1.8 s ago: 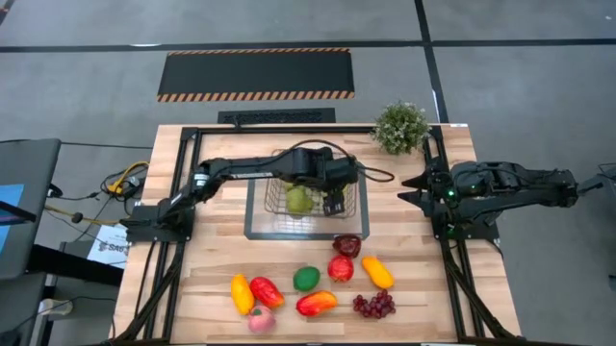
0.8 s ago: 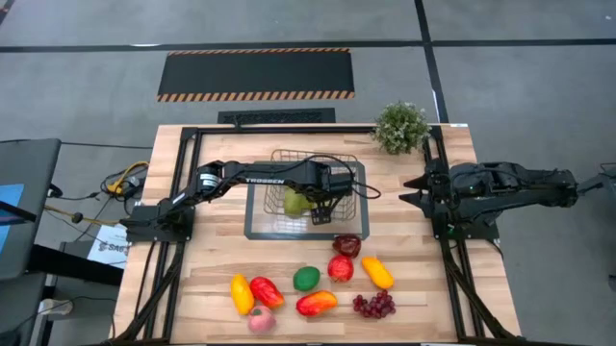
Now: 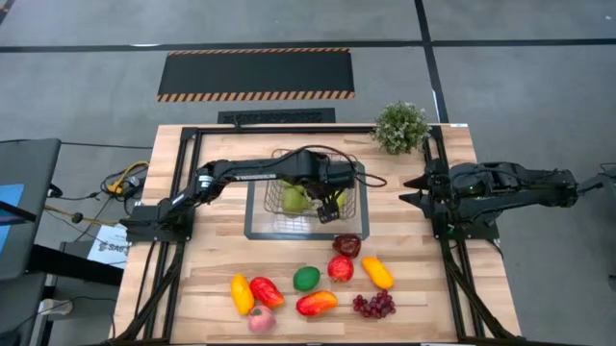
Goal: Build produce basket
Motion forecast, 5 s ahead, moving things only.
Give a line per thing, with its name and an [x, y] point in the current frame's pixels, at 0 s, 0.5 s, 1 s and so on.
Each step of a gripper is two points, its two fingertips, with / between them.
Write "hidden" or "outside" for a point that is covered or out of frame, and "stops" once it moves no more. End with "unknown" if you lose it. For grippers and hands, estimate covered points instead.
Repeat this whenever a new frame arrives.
robot's left gripper: [323, 191]/[330, 211] [331, 220]/[339, 241] [326, 226]/[344, 241] [330, 260]/[348, 273] [329, 259]/[350, 271] [337, 259]/[358, 269] [341, 254]/[362, 264] [341, 255]/[362, 265] [342, 256]/[363, 265] [344, 257]/[365, 267] [340, 261]/[362, 271]
robot's right gripper: [398, 197]/[403, 185] [398, 197]/[403, 185] [398, 196]/[404, 186] [398, 196]/[404, 187] [400, 198]/[407, 188] [401, 199]/[407, 188] [400, 207]/[406, 198] [390, 237]/[395, 228] [379, 259]/[380, 259] [376, 267]/[376, 267] [370, 268]/[370, 267]

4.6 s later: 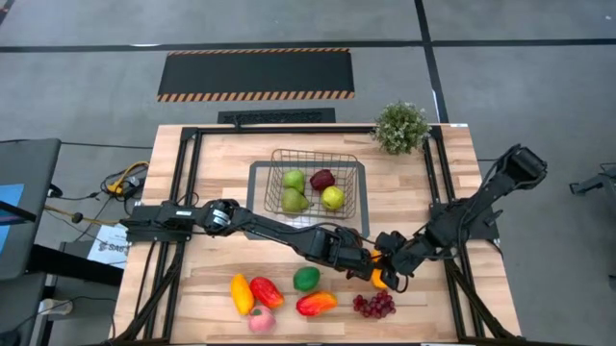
red pomegranate: [349, 264] hidden hidden [355, 264] [354, 265] [352, 266] [352, 266] [352, 265] [355, 265] [351, 238] hidden
robot's left gripper: [342, 258]/[363, 268] [340, 262]/[362, 271] [340, 265]/[361, 274] [341, 262]/[363, 271] [341, 262]/[363, 272] [338, 264]/[360, 273] [339, 264]/[360, 273] [339, 264]/[358, 271] [343, 268]/[361, 275] [339, 244]/[357, 252] [309, 177]/[327, 186]
robot's right gripper: [374, 267]/[374, 267] [370, 266]/[370, 266] [368, 266]/[368, 266] [378, 261]/[378, 261] [368, 268]/[368, 268] [367, 269]/[367, 269] [364, 269]/[364, 269] [368, 268]/[368, 267] [375, 261]/[375, 261] [380, 256]/[380, 255] [381, 254]/[381, 254]

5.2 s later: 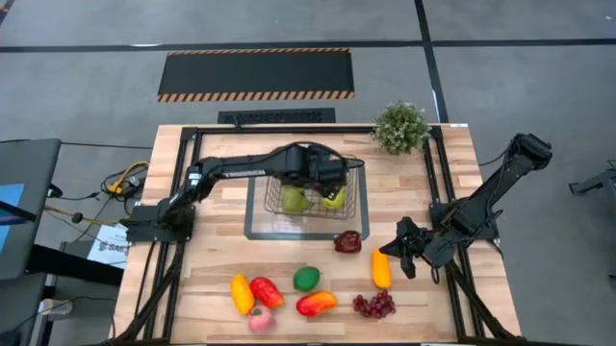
dark red apple: [347, 242] [347, 242] [347, 242] [347, 242] [347, 242] [347, 242] [345, 244] [343, 246] [338, 249] [335, 251] [333, 250]
robot's left gripper: [306, 170]/[323, 180] [303, 190]/[317, 202] [307, 196]/[321, 208] [308, 198]/[324, 212] [310, 190]/[326, 207] [310, 212]/[328, 231] [312, 243]/[333, 258] [321, 240]/[337, 260] [317, 243]/[335, 259] [320, 239]/[340, 253] [317, 246]/[338, 255]
robot's right gripper: [380, 251]/[380, 251] [378, 245]/[378, 245] [377, 244]/[378, 244] [377, 244]/[378, 244] [377, 245]/[378, 244] [373, 239]/[373, 239] [366, 234]/[366, 234] [352, 249]/[352, 248] [348, 262]/[348, 261] [357, 254]/[357, 254] [348, 249]/[348, 249]

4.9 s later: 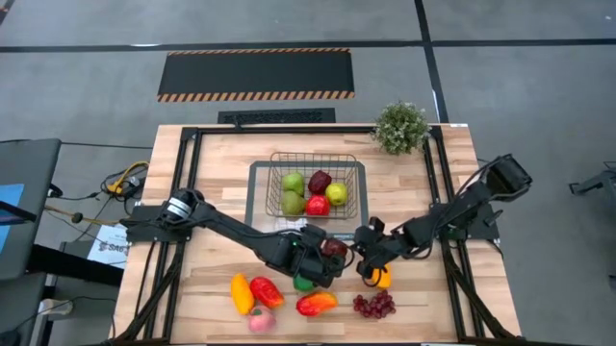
dark red apple: [334, 250] [329, 252] [329, 252] hidden hidden hidden hidden hidden hidden [339, 205] [339, 205]
robot's left gripper: [318, 244]/[339, 253] [320, 245]/[339, 258] [322, 245]/[339, 260] [322, 246]/[337, 257] [334, 237]/[349, 250] [327, 189]/[346, 198] [329, 198]/[348, 204] [329, 201]/[350, 206] [329, 201]/[351, 209] [318, 208]/[339, 224] [308, 262]/[323, 287]
robot's right gripper: [350, 248]/[350, 248] [345, 254]/[345, 254] [346, 255]/[346, 255] [363, 249]/[363, 249] [374, 236]/[374, 236] stops

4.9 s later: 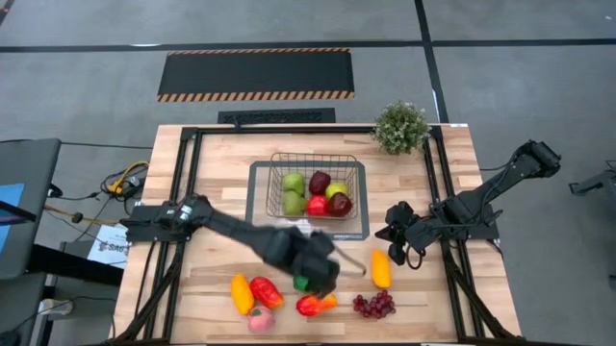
green avocado: [306, 279] hidden hidden hidden hidden hidden [306, 279] [305, 270] [304, 258] hidden hidden
robot's left gripper: [309, 254]/[325, 278] [308, 269]/[320, 293] [306, 261]/[319, 285] [304, 259]/[317, 284] [303, 257]/[315, 281] [302, 259]/[317, 281] [299, 264]/[312, 287] [297, 265]/[307, 282] [297, 242]/[309, 258] [308, 174]/[325, 182] [326, 171]/[342, 176]

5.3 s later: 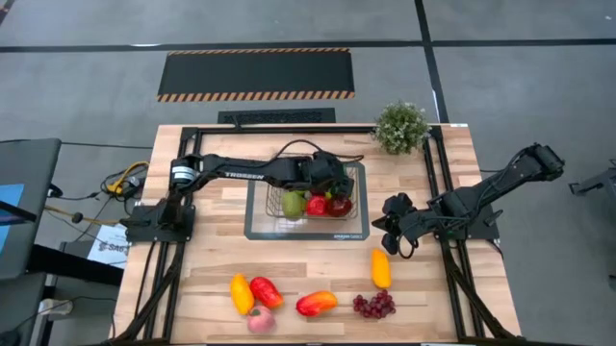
robot's left gripper: [331, 176]/[347, 181] [333, 176]/[350, 181] [334, 174]/[353, 179] [331, 169]/[351, 178] [309, 233]/[325, 255] [279, 294]/[295, 320] [255, 317]/[269, 344] [259, 308]/[267, 337] [262, 311]/[267, 341] [266, 311]/[268, 341] [260, 322]/outside
robot's right gripper: [373, 225]/[373, 224] [373, 224]/[373, 224] [373, 224]/[374, 224] [373, 224]/[374, 224] [373, 225]/[374, 224] [374, 226]/[374, 225] [374, 226]/[374, 226] [374, 226]/[374, 225] [372, 215]/[372, 215] [371, 208]/[371, 208] [370, 208]/[371, 207]

